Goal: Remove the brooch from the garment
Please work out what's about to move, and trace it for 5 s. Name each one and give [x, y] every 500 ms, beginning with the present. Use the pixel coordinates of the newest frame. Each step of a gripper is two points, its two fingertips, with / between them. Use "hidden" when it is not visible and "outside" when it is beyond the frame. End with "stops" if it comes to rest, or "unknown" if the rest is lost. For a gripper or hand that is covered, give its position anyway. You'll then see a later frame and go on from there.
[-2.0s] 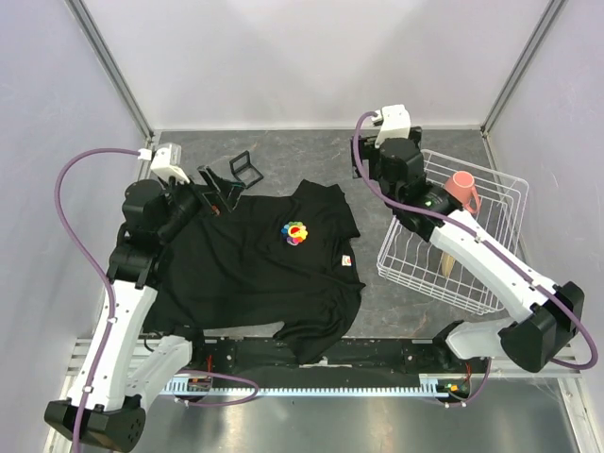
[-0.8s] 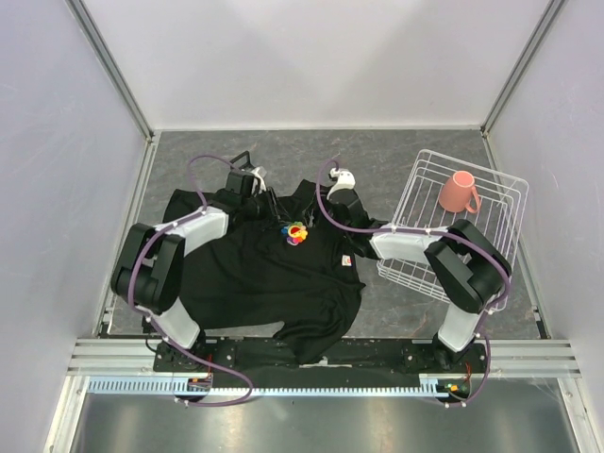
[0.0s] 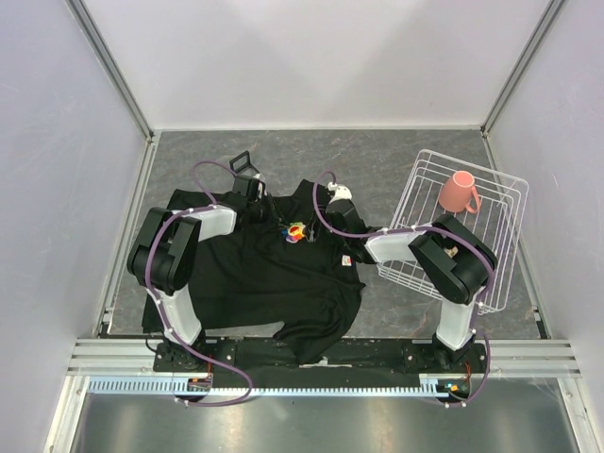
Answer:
rainbow flower brooch: [294, 232] [292, 232] [287, 232] [286, 232] hidden hidden [290, 218] [294, 215] [296, 211] stops
robot's left gripper: [287, 226]/[289, 225] [286, 226]/[288, 225] [267, 224]/[281, 218] [269, 246]/[283, 244] [272, 240]/[290, 239] [276, 229]/[282, 228] [281, 221]/[281, 221] [284, 218]/[284, 218] [288, 216]/[288, 216] [290, 215]/[291, 215] [283, 219]/[288, 218]
robot's right gripper: [305, 231]/[316, 231] [292, 230]/[302, 231] [286, 227]/[296, 227] [285, 229]/[294, 229] [286, 226]/[294, 226] [286, 225]/[295, 226] [292, 226]/[308, 226] [296, 229]/[310, 225] [294, 225]/[307, 220] [300, 218]/[306, 216] [298, 218]/[309, 217]

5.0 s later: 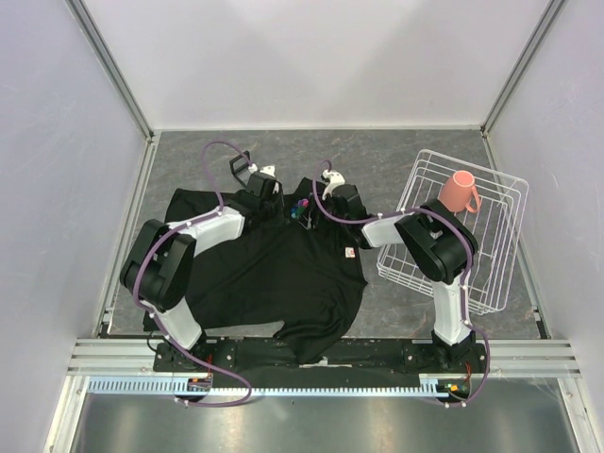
rainbow flower brooch: [299, 209] [302, 210] [300, 212] [295, 217] [291, 232] stops
robot's left gripper: [285, 219]/[290, 218] [285, 236]/[287, 236] [285, 239]/[287, 239] [281, 240]/[289, 237] [280, 221]/[290, 216] [287, 229]/[292, 227] [284, 231]/[289, 229] [280, 233]/[291, 229] [273, 238]/[287, 234] [280, 242]/[294, 238] [283, 238]/[297, 235]
robot's right gripper: [298, 218]/[309, 217] [304, 216]/[320, 214] [305, 214]/[315, 213] [298, 215]/[304, 213] [292, 228]/[302, 223] [299, 222]/[312, 221] [295, 224]/[303, 223] [289, 222]/[296, 221] [285, 223]/[291, 222] [289, 223]/[297, 222] [295, 227]/[306, 227]

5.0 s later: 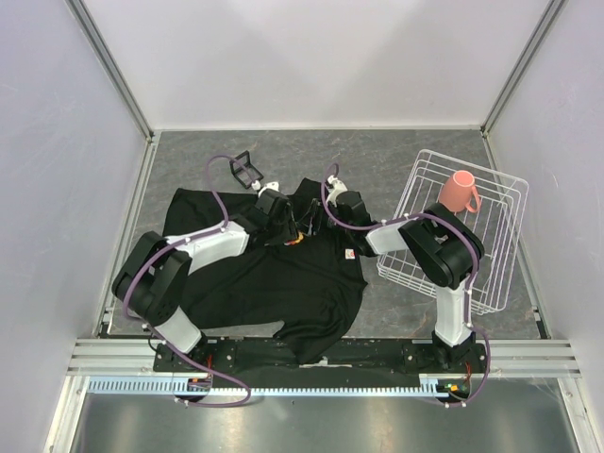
robot's left gripper: [283, 237]/[297, 234] [279, 240]/[297, 239] [279, 235]/[294, 235] [286, 230]/[286, 230] [287, 226]/[287, 226] [288, 226]/[288, 226] [290, 228]/[290, 228] [289, 232]/[289, 232] [290, 231]/[290, 231] [289, 233]/[289, 233] [267, 239]/[279, 235]
robot's right gripper: [295, 227]/[304, 227] [290, 221]/[293, 222] [292, 219]/[294, 220] [291, 222]/[295, 223] [300, 221]/[305, 221] [302, 226]/[305, 226] [301, 226]/[304, 226] [305, 228]/[305, 228] [303, 222]/[308, 222] [290, 222]/[298, 224] [293, 224]/[293, 224]

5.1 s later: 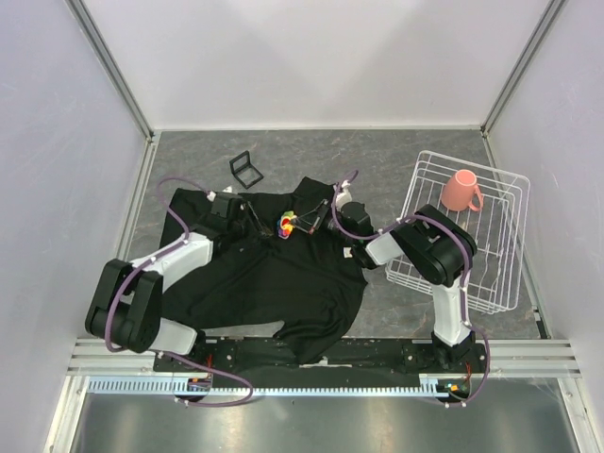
rainbow flower brooch: [287, 225] [289, 226] [291, 226] [292, 226] [296, 225] [294, 222] [293, 223] [293, 222] [294, 216] [299, 215] [300, 218]
robot's left gripper: [261, 239]/[272, 232] [284, 237]/[291, 226] [285, 239]/[291, 225] [285, 231]/[285, 231] [291, 225]/[291, 225] [287, 219]/[287, 219] [287, 223]/[287, 223] [291, 223]/[291, 223] [290, 219]/[292, 218] [279, 217]/[284, 215] [287, 220]/[295, 216]
robot's right gripper: [293, 222]/[293, 222] [297, 225]/[297, 225] [296, 225]/[296, 225] [298, 225]/[298, 226] [298, 223]/[312, 222] [293, 233]/[308, 221] [293, 238]/[307, 225] [290, 232]/[301, 222] [296, 224]/[298, 223] [304, 219]/[306, 219] [305, 222]/[307, 221]

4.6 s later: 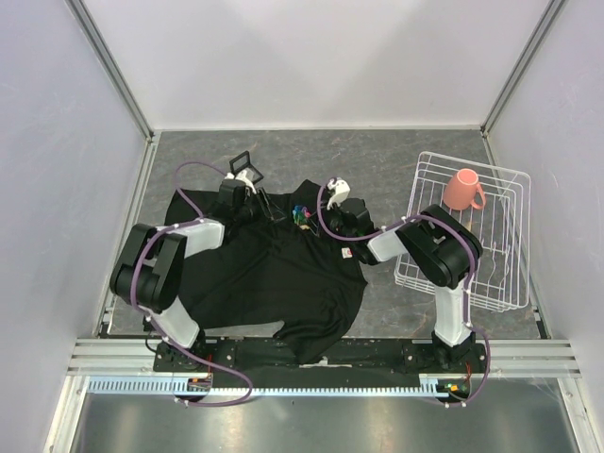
robot's left gripper: [278, 219]/[286, 215] [290, 217]/[294, 214] [293, 216]/[295, 216] [297, 220]/[298, 220] [297, 221]/[297, 221] [296, 223]/[296, 223] [294, 223]/[295, 223] [294, 224]/[294, 223] [294, 224]/[294, 224] [294, 224]/[294, 224] [296, 220]/[297, 220]

